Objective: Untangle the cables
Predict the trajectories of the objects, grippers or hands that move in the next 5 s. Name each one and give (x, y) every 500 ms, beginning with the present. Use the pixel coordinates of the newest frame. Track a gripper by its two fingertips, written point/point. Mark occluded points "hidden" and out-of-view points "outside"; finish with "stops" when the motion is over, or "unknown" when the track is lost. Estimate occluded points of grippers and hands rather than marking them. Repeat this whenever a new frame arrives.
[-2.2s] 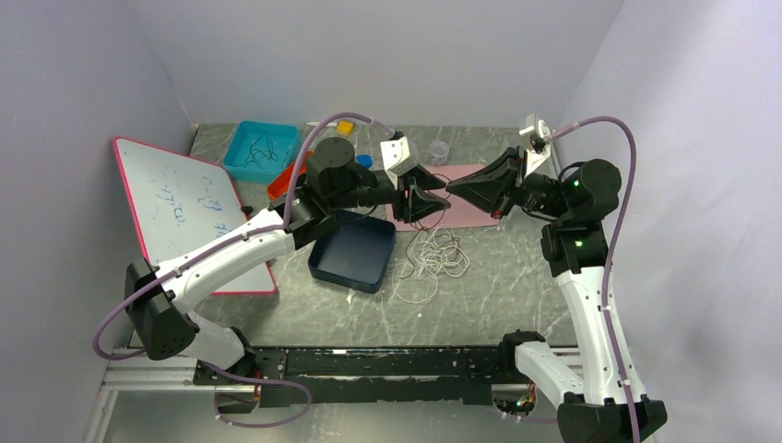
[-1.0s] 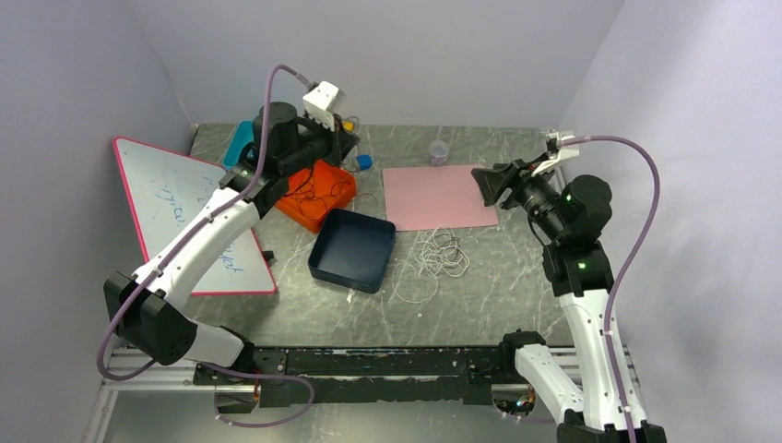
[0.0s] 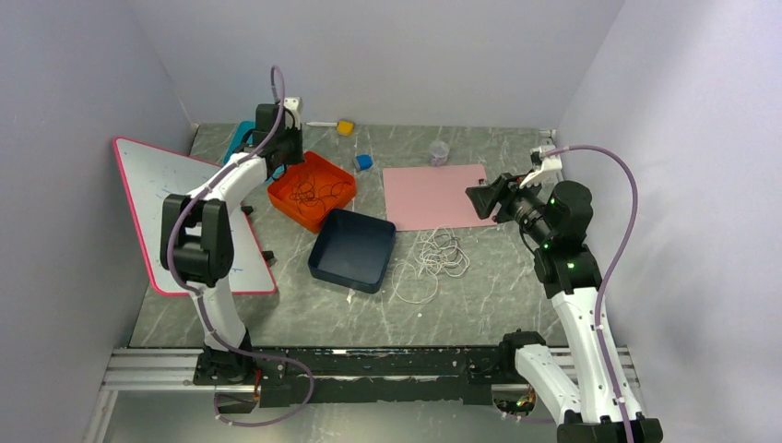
thin brown cable: (441, 250) (441, 250) (441, 250) (441, 250) (441, 250) (441, 250) (441, 250) (441, 248) (441, 245) (441, 241) (445, 233)
robot's left gripper: (302, 154)/(302, 154) (314, 165)/(315, 165) (311, 164)/(323, 165) (310, 158)/(321, 160) (368, 176)/(379, 181) (406, 215)/(415, 221) (416, 229)/(425, 234) (418, 234)/(425, 239) (416, 234)/(424, 240) (416, 218)/(428, 225) (421, 232)/(434, 239)
robot's right gripper: (468, 188)/(487, 185) (467, 189)/(485, 187) (464, 192)/(482, 190) (466, 194)/(485, 194) (471, 211)/(488, 219) (462, 233)/(473, 249) (452, 229)/(459, 243) (449, 233)/(452, 238) (452, 226)/(452, 226) (449, 218)/(449, 218) (453, 209)/(453, 209)

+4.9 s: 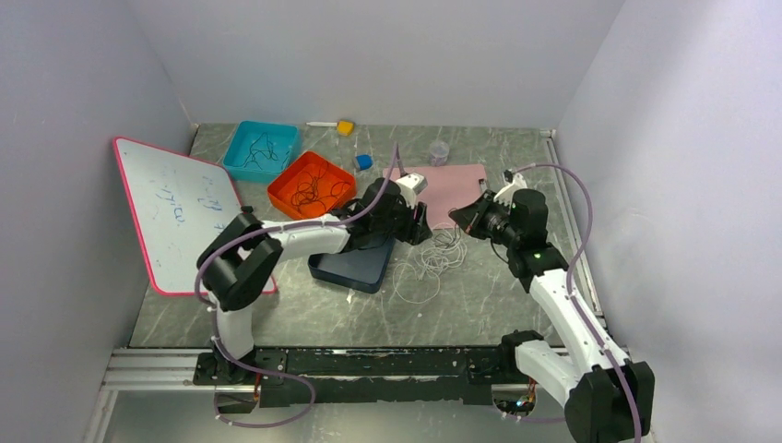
thin brown cable: (441, 239) (466, 207) (495, 171) (523, 135) (545, 132) (511, 152) (474, 169) (445, 183) (436, 181) stops
robot's left gripper: (420, 228)/(432, 235) (426, 240)/(436, 245) (431, 246)/(432, 246) (430, 250)/(430, 250) (428, 253)/(430, 254) (431, 216)/(441, 224) (416, 200)/(428, 212) (408, 192)/(422, 205) (419, 194)/(431, 201) (427, 189)/(439, 191) (434, 189)/(440, 189)
robot's right gripper: (452, 213)/(452, 213) (458, 187)/(458, 187) (480, 150)/(480, 150) (530, 123)/(530, 123) (563, 114)/(563, 114) (514, 135)/(514, 135) (475, 150)/(475, 150) (453, 166)/(453, 166) stops

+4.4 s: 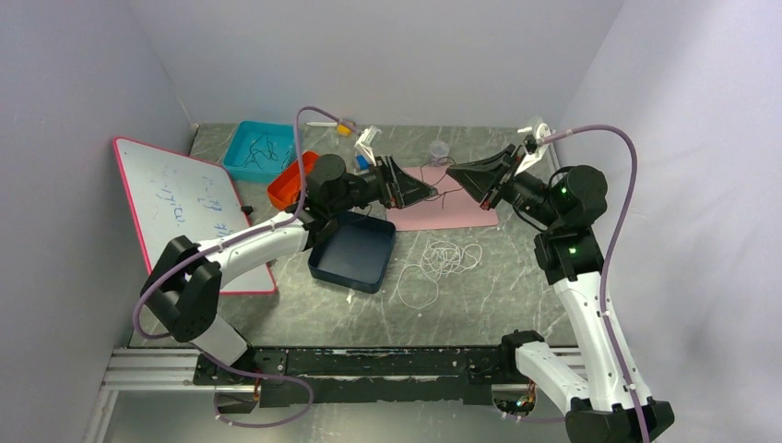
thin brown cable: (435, 182) (436, 184) (436, 185) (421, 180) (394, 174) (331, 169) (315, 185) (315, 189) stops
robot's left gripper: (425, 190)/(437, 192) (434, 188)/(440, 188) (438, 189)/(438, 189) (431, 185)/(431, 185) (385, 154)/(385, 154) (317, 150)/(318, 150) (286, 164)/(286, 164) (282, 167)/(282, 167) (296, 181)/(296, 181) (297, 186)/(301, 187) (284, 158)/(300, 159)
robot's right gripper: (448, 167)/(448, 167) (449, 167)/(449, 167) (450, 168)/(450, 168) (455, 169)/(463, 161) (469, 163)/(481, 158) (467, 168)/(479, 163) (467, 175)/(479, 171) (465, 180)/(478, 175) stops

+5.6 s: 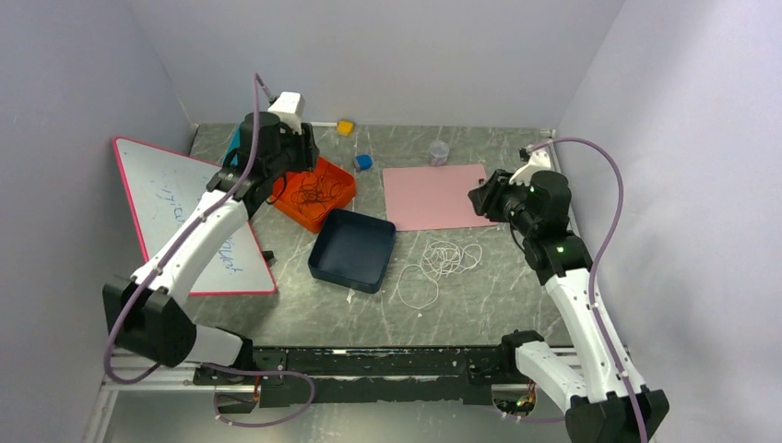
thick white cable: (451, 257) (451, 257) (451, 257) (451, 259) (451, 259) (451, 259) (451, 259) (450, 257) (449, 251) (448, 227) (441, 222)
robot's left gripper: (303, 149)/(319, 151) (329, 180)/(342, 183) (330, 181)/(343, 183) (330, 181)/(343, 183) (330, 181)/(342, 183) (330, 182)/(342, 183) (330, 182)/(341, 183) (330, 183)/(341, 185) (349, 184)/(363, 187) (403, 199)/(417, 204) (424, 195)/(437, 202)
robot's right gripper: (470, 192)/(483, 194) (450, 232)/(462, 234) (441, 248)/(455, 248) (443, 235)/(458, 235) (442, 246)/(456, 245) (450, 230)/(467, 230) (475, 247)/(493, 251) (477, 252)/(480, 253) (470, 225)/(471, 225) (467, 196)/(467, 196) (457, 193)/(457, 193)

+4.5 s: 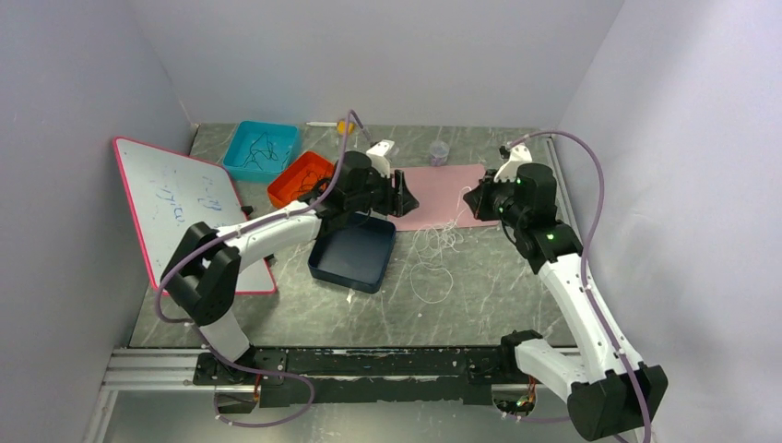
thick white cable: (448, 225) (441, 222) (436, 220) (439, 212) (449, 194) (466, 170) (469, 181) (463, 186) (461, 184) (470, 169) (491, 153)
thin white looped cable: (431, 262) (429, 257) (426, 255) (430, 261) (440, 268) (444, 271) stops
robot's left gripper: (405, 199)/(419, 204) (425, 195)/(438, 202) (436, 196)/(448, 204) (443, 208)/(455, 215) (444, 235)/(454, 240) (439, 247)/(445, 250) (423, 231)/(437, 238) (421, 210)/(435, 223) (449, 210)/(463, 225) (449, 236)/(456, 243) (440, 256)/(445, 261)
robot's right gripper: (467, 196)/(467, 196) (457, 193)/(457, 193) (452, 192)/(452, 192) (451, 184)/(451, 184) (462, 155)/(462, 155) (495, 121)/(495, 121) (494, 135)/(495, 135) (485, 145)/(485, 145) (479, 147)/(479, 147) (494, 126)/(494, 126) (525, 105)/(525, 105)

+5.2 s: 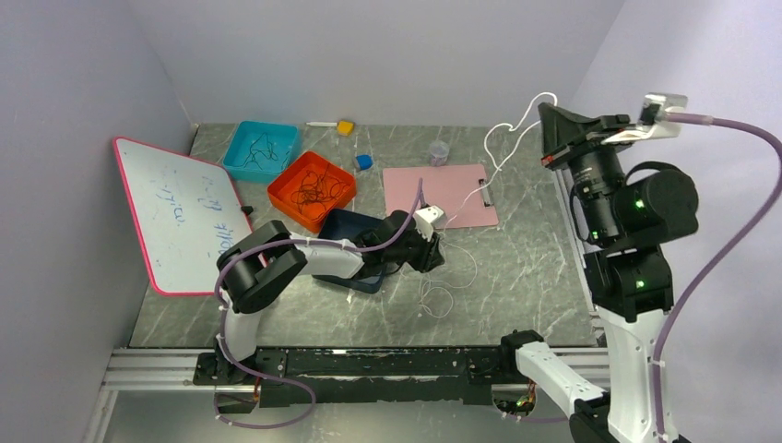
thick white cable: (503, 151) (496, 153) (489, 155) (482, 157) (446, 149) (405, 170) (361, 190) (367, 239) (359, 248) stops
robot's left gripper: (439, 257)/(444, 262) (435, 262)/(439, 266) (428, 229)/(445, 243) (389, 204)/(410, 215) (336, 187)/(358, 190) (306, 184)/(329, 184) (296, 184)/(319, 183) (298, 190)/(320, 188) (300, 192)/(322, 190) (300, 193)/(322, 192) (312, 196)/(333, 197)
robot's right gripper: (547, 102)/(547, 102) (597, 90)/(597, 90) (565, 101)/(565, 101) (508, 99)/(508, 99) (476, 101)/(476, 101) (422, 116)/(422, 116) (376, 146)/(376, 145) (364, 202)/(364, 202) (351, 208)/(351, 208) (351, 203)/(358, 199) (365, 228)/(374, 220)

